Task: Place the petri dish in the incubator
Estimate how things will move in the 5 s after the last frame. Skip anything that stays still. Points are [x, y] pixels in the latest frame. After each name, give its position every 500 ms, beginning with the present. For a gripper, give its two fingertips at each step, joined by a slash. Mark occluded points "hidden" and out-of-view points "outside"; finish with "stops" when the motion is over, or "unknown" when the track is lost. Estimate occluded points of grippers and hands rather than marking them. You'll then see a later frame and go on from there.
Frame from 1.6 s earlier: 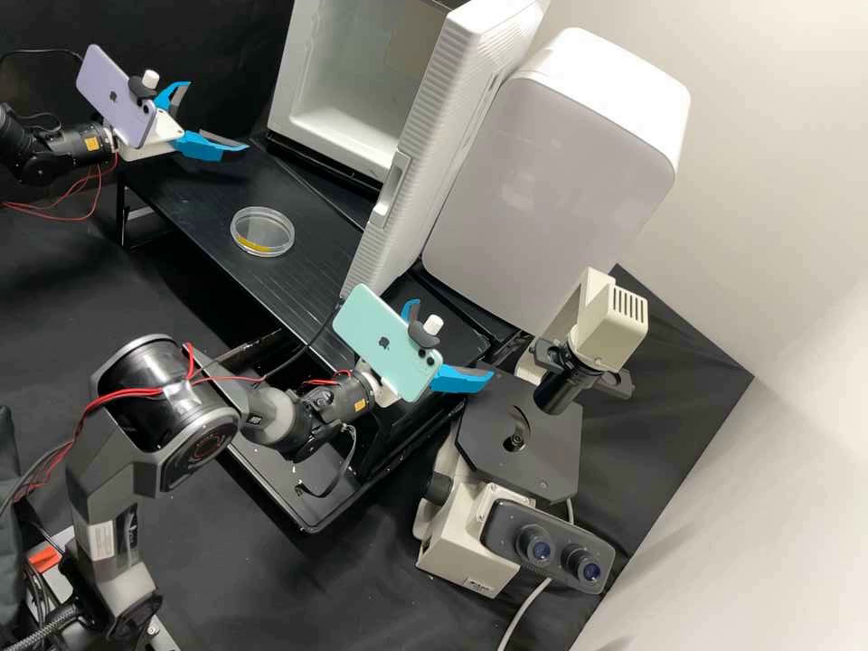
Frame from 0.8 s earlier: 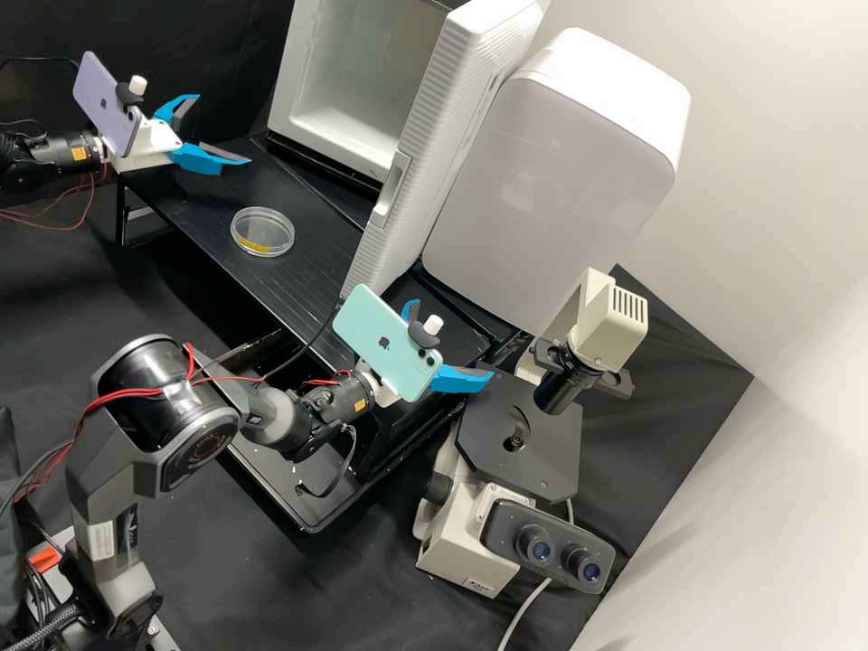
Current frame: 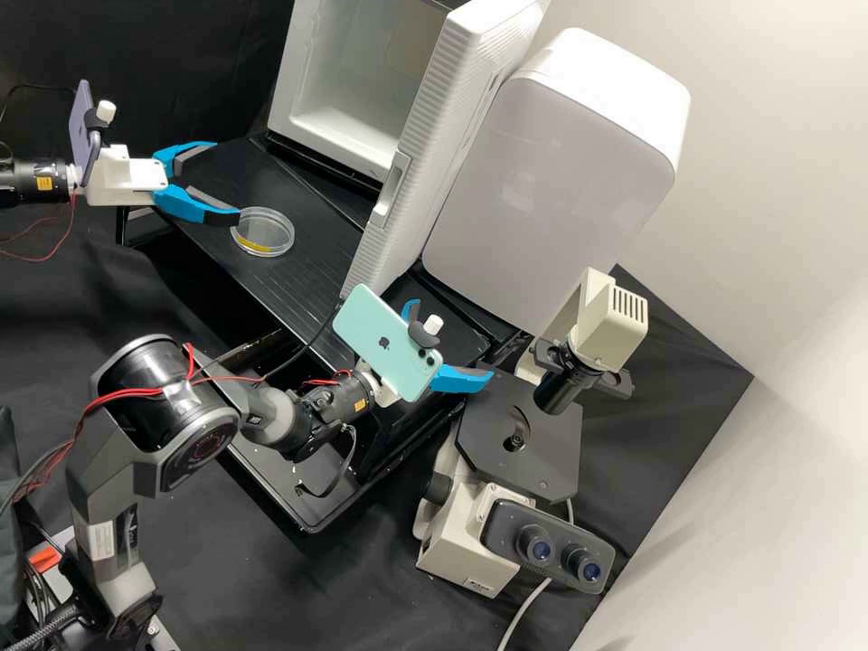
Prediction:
robot's left gripper: [227, 212]/[207, 154] [231, 226]/[201, 163] [233, 266]/[207, 200] [241, 268]/[214, 204] [254, 275]/[231, 214] [263, 275]/[240, 216] [268, 258]/[259, 232] [266, 257]/[257, 232] [266, 255]/[255, 227] stops

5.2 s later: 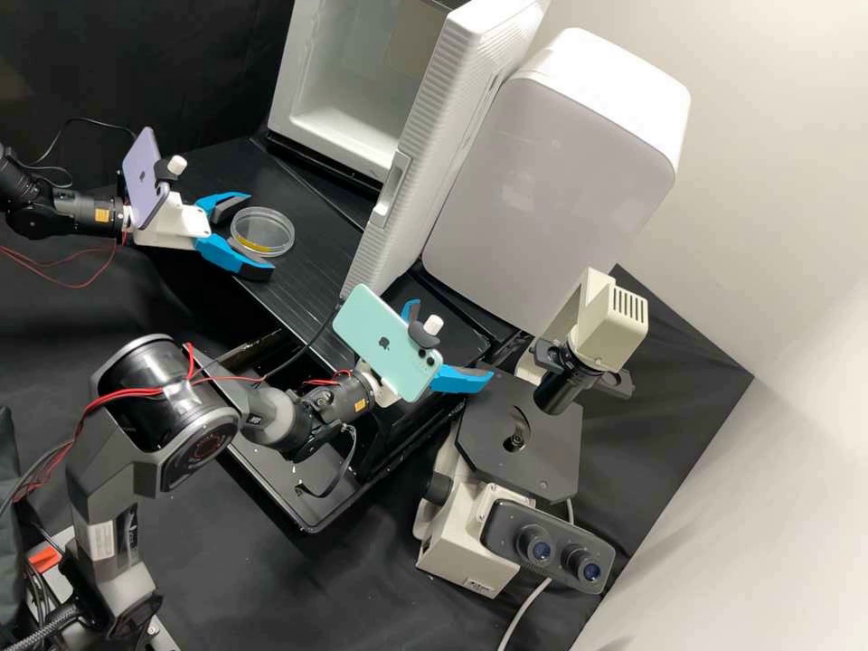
clear petri dish with yellow label: [262, 232] [262, 232] [266, 236] [264, 233] [263, 231] [252, 206] [247, 174] [279, 151] [311, 129] [338, 114] [357, 131]
robot's left gripper: [266, 252]/[253, 224] [265, 251]/[252, 223] [268, 250]/[255, 222] [269, 251]/[256, 222] [266, 245]/[253, 217] [256, 221]/[240, 195] [248, 187]/[234, 161] [266, 163]/[249, 139] [318, 142]/[295, 119] [348, 118]/[320, 98] [367, 145]/[337, 123]

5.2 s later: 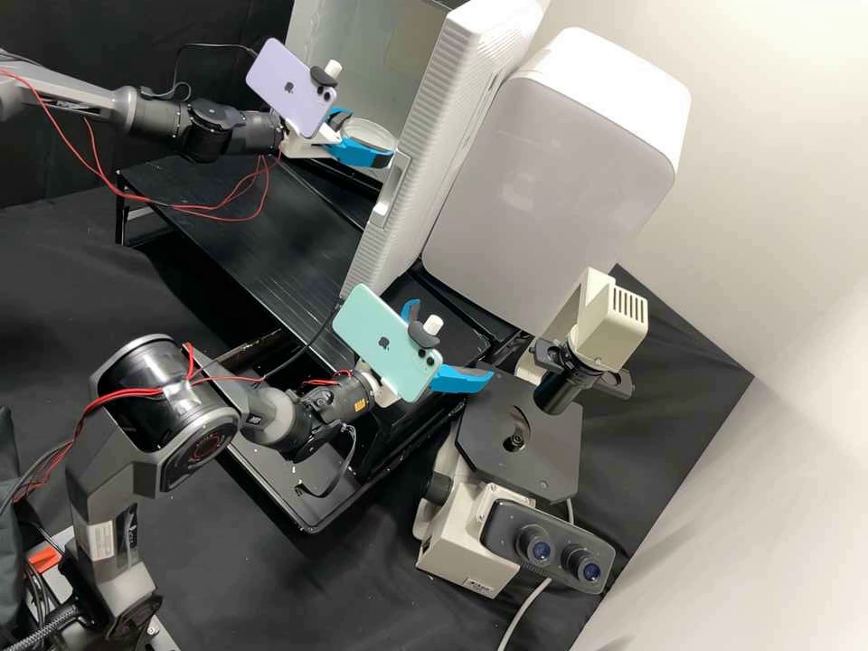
clear petri dish with yellow label: [365, 140] [372, 141] [376, 138] [374, 136] [369, 130] [369, 123] [371, 120] [369, 131] stops
robot's left gripper: [374, 151]/[345, 128] [386, 154]/[355, 132] [394, 148]/[362, 127] [389, 145]/[356, 126] [378, 140]/[345, 121] [382, 130]/[347, 113] [382, 127]/[347, 110] [379, 143]/[346, 125] [389, 157]/[329, 121] [394, 163]/[320, 118] [394, 163]/[320, 117]

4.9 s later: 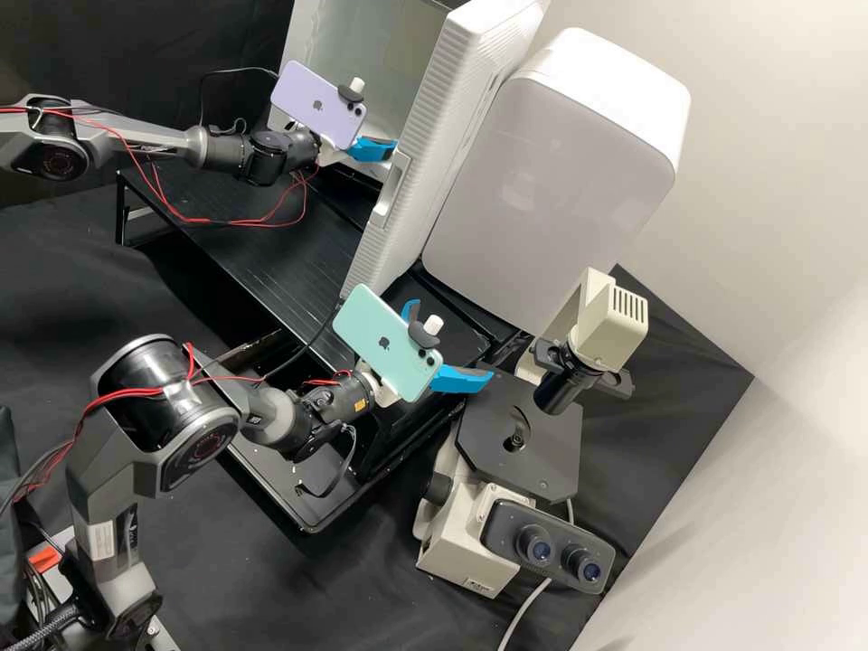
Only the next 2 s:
robot's left gripper: [394, 163]/[320, 117] [394, 163]/[320, 117] [400, 164]/[329, 119] [402, 165]/[333, 120] [377, 161]/[304, 110]

